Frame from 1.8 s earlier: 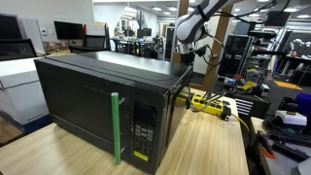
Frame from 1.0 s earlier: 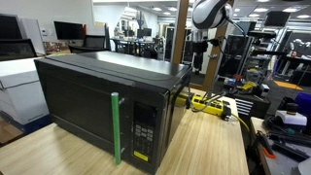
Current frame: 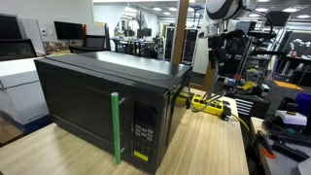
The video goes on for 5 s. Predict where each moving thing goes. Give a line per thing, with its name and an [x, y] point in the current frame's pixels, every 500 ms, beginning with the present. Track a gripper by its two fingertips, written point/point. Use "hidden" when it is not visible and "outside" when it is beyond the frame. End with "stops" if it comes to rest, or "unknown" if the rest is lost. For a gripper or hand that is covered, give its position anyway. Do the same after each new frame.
robot gripper: [213, 70]/[220, 68] [209, 72]/[224, 72] [209, 75]/[227, 76] [207, 80]/[226, 81] [208, 85]/[226, 86] [205, 86]/[224, 88] [207, 87]/[221, 88] [209, 88]/[218, 88] [211, 88]/[215, 88] stops

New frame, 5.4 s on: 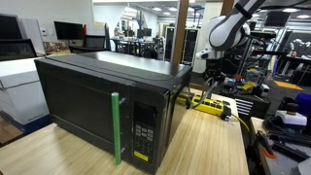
grey power cord: [201, 95] [201, 95] [201, 95] [202, 98] [203, 101] stops
robot gripper: [209, 90]/[213, 91] [209, 90]/[213, 91] [209, 90]/[213, 91] [210, 91]/[220, 92] [210, 91]/[226, 93] [207, 90]/[225, 92] [201, 83]/[214, 87] [198, 71]/[211, 75] [205, 67]/[216, 70] [208, 73]/[214, 74] [204, 78]/[208, 77]

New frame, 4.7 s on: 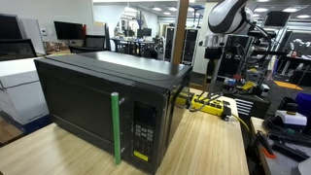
robot gripper: [208, 79]/[211, 78] [201, 78]/[205, 76] [207, 74]/[212, 73] [218, 70]/[224, 69] [228, 66]/[235, 65] [228, 80]/[235, 79] [230, 90]/[236, 87] [229, 93]/[235, 90] [227, 95]/[233, 93] [225, 97]/[232, 95] [226, 97]/[231, 95]

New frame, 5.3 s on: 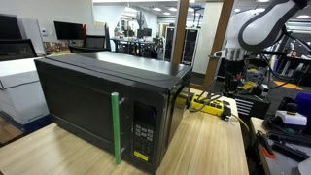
robot gripper: [226, 97]/[230, 96] [226, 96]/[232, 94] [223, 95]/[232, 93] [217, 93]/[227, 93] [212, 95]/[222, 96] [209, 97]/[219, 99] [210, 95]/[217, 96] [210, 92]/[215, 94] [223, 84]/[229, 85] [248, 71]/[257, 72] [249, 62]/[258, 63]

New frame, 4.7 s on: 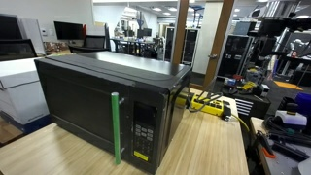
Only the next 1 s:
robot gripper: [257, 66]/[266, 67] [245, 60]/[254, 61] [234, 53]/[241, 55]

